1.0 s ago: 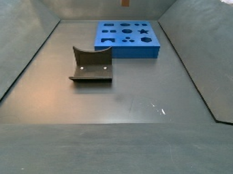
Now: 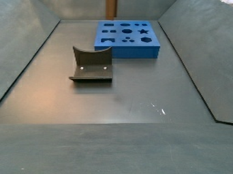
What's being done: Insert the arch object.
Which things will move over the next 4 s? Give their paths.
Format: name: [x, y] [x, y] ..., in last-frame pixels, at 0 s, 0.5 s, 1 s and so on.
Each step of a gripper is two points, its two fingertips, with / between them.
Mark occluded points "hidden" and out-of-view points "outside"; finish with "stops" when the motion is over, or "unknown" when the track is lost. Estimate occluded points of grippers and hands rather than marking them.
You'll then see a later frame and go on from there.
brown arch peg: [111, 9] [106, 13] [107, 16] [107, 20] [107, 20] [106, 19] [110, 21] [111, 24] [111, 28]
robot gripper: outside outside outside [107, 5]/[107, 3] [106, 5]/[106, 2] [106, 4]/[106, 2] [109, 7]/[110, 4] [110, 13]/[110, 10] [111, 19]/[111, 16]

